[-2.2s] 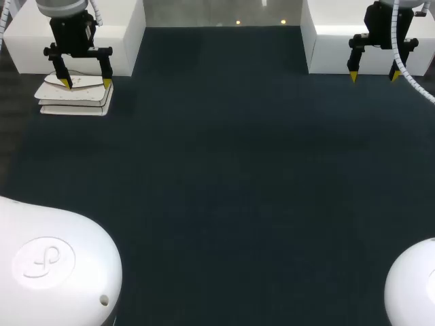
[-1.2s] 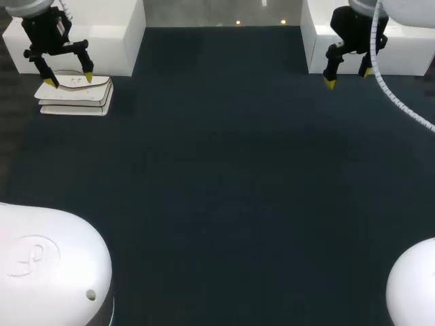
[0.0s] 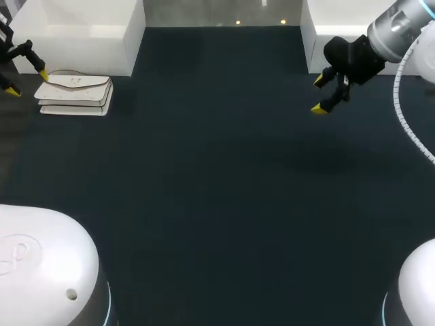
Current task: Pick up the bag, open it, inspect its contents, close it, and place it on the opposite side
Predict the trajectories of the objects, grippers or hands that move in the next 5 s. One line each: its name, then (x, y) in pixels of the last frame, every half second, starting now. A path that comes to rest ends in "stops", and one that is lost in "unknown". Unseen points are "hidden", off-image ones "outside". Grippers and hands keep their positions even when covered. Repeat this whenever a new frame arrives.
white handbag: (74, 94) (74, 94) (74, 94) (74, 94) (74, 94) (75, 95) (81, 98) (87, 101) (98, 107) (113, 117) (118, 119)
robot's left gripper: (30, 83) (20, 77) (23, 75) (23, 75) (29, 84) (36, 87) (42, 90) (49, 93) (58, 101) (78, 109) (75, 105)
robot's right gripper: (319, 95) (305, 106) (298, 107) stops

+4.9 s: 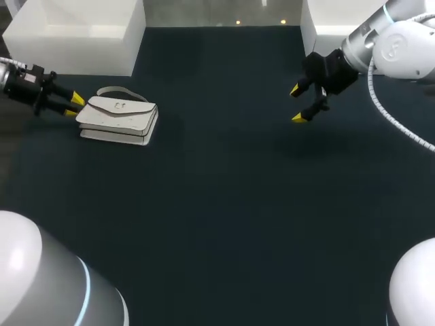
white handbag: (118, 119) (120, 120) (123, 122) (141, 128) (148, 130) (148, 130) (148, 131) (149, 131) (153, 132) (161, 133) (181, 130)
robot's left gripper: (77, 106) (78, 105) (84, 111) (105, 119) (109, 119) (109, 121) (110, 120) (114, 118) (117, 126) (120, 125) (147, 121)

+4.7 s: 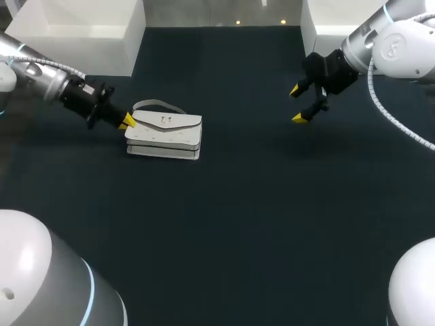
white handbag: (164, 133) (192, 127) (211, 131) (221, 130) (227, 128) stops
robot's left gripper: (129, 124) (159, 117) (177, 124) (187, 122) (193, 121) (191, 117) (174, 109) (161, 90) (157, 85) (158, 80) (162, 74)
robot's right gripper: (296, 105) (296, 105) (296, 105) (296, 105) (296, 105) (296, 105) (290, 97) (276, 106) (265, 111) (259, 116) (255, 120)

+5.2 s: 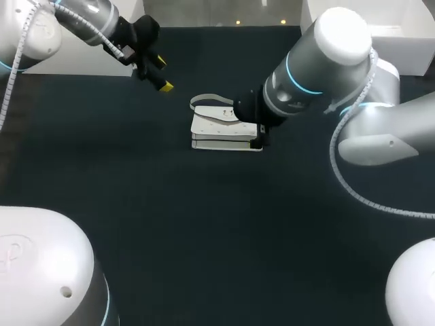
robot's left gripper: (164, 74) (169, 76) (183, 83) (185, 88) (187, 91) (188, 92) (192, 94) (196, 101) (200, 110) (209, 114) (211, 115)
robot's right gripper: (252, 125) (256, 134) (254, 134) stops

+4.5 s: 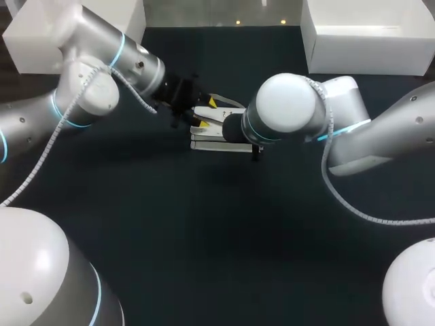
white handbag: (227, 128) (227, 128) (227, 128) (228, 126) (226, 123) (226, 124) (226, 125) (226, 126) (226, 124) (226, 122) (224, 114)
robot's left gripper: (209, 114) (211, 115) (212, 116) (214, 113) (213, 99) (210, 91) (210, 101) (215, 99) (217, 98) (216, 98) (215, 92)

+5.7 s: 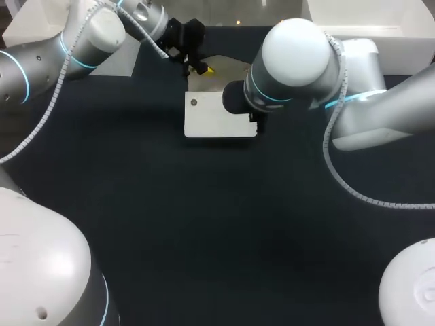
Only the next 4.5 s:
robot's right gripper: (253, 105) (249, 94) (245, 87) (239, 90) (237, 98) (235, 101) (236, 104) stops

